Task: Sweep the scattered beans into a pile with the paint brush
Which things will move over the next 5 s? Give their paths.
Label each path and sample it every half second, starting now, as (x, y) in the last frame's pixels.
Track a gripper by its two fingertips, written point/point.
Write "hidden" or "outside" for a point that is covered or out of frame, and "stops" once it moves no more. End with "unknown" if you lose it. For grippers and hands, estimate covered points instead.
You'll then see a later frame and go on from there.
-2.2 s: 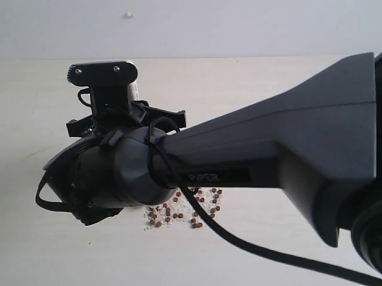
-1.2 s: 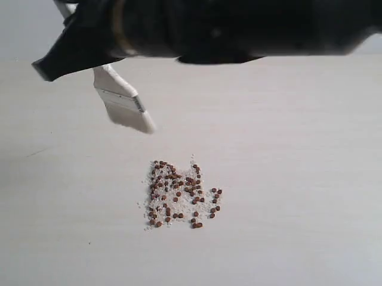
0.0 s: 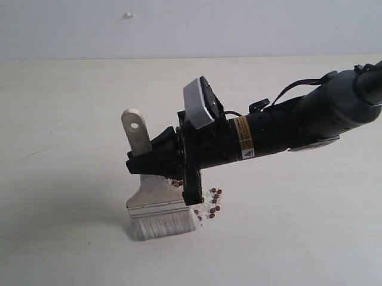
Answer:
wooden paint brush: (156, 193) (166, 185) (175, 181) (242, 118) hidden (209, 176) (174, 161) (176, 142) (181, 125) hidden hidden
brown beans and white grains: (178, 194) (177, 191) (176, 187) (176, 187) (176, 187) (174, 187) hidden hidden (159, 187) stops
robot's right gripper: (127, 167)/(128, 161) (125, 137)/(127, 133) (137, 157)/(136, 151) (209, 86)/(213, 83) (239, 84)/(246, 81) (209, 133)/(215, 131) (158, 119)/(165, 118) (178, 116)/(184, 114) (184, 84)/(190, 82) (159, 102)/(165, 100) (139, 110)/(145, 107)

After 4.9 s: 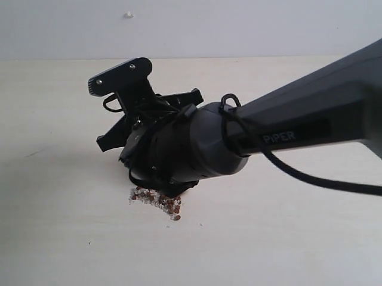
wooden paint brush: hidden hidden (278, 117) (264, 148) (244, 180) (242, 190) (244, 193) stops
robot's right gripper: (143, 109)/(148, 106) (172, 66)/(178, 63) (258, 80)/(264, 79) (243, 102)/(248, 103) (225, 144)/(229, 146) (225, 148)/(232, 152) (251, 109)/(274, 114) (357, 47)/(358, 47) outside outside outside

